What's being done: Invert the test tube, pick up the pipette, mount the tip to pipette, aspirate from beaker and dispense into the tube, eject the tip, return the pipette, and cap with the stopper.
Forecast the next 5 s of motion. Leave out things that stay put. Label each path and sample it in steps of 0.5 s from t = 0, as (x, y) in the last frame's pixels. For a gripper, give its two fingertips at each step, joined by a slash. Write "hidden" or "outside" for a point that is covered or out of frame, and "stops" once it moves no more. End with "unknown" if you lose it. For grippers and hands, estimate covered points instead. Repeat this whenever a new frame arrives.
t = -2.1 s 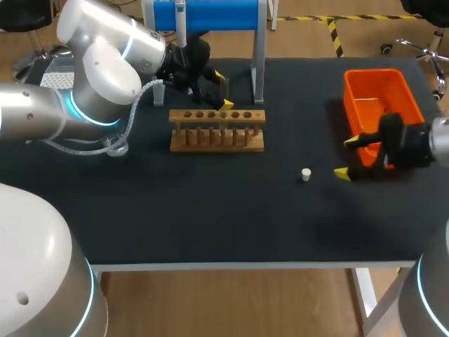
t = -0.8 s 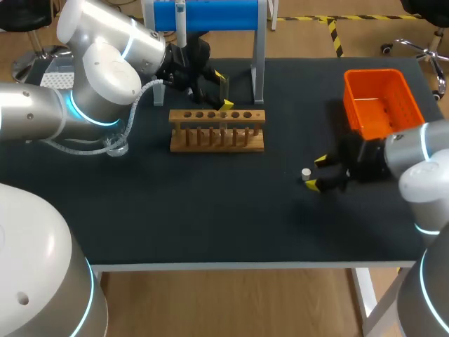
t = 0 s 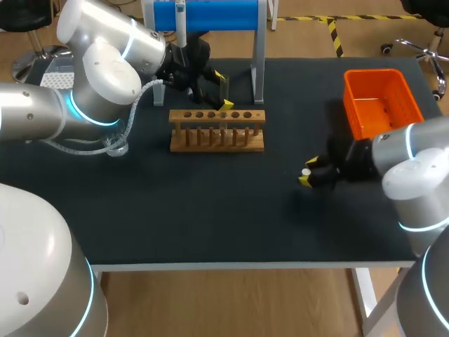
small white stopper: (306, 174) (306, 174) (306, 174) (306, 174) (303, 167) (304, 139) (315, 119) (303, 101) (271, 76) (244, 66) (236, 66)
robot's right gripper: (299, 181)/(305, 168) (298, 180)/(304, 169) (298, 180)/(304, 169) (298, 179)/(303, 170) (299, 175)/(301, 171) (298, 143)/(300, 137) (310, 121)/(312, 116) (314, 114)/(315, 108) (269, 74)/(270, 68) (232, 69)/(234, 63) (229, 69)/(231, 64)

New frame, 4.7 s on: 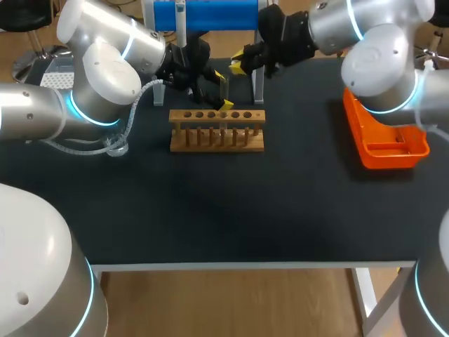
small white stopper: (236, 66) (236, 66) (232, 67) (224, 67) (224, 68) (223, 69) (223, 71) stops
robot's right gripper: (229, 69)/(231, 64) (229, 69)/(230, 64) (226, 70)/(227, 64) (218, 69)/(220, 64) (218, 72)/(219, 67) (216, 69)/(218, 64) (216, 72)/(218, 68) (216, 69)/(218, 64) (217, 73)/(218, 68) (217, 77)/(218, 72) (217, 81)/(219, 75)

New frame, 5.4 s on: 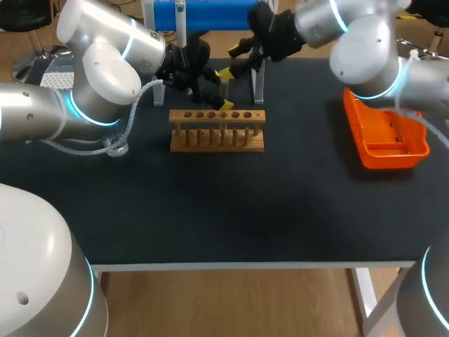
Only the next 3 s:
robot's right gripper: (220, 75)/(227, 57) (228, 74)/(230, 50) (228, 65)/(228, 53) (223, 64)/(223, 64) (217, 67)/(217, 67) (218, 73)/(218, 73) (220, 59)/(220, 59)

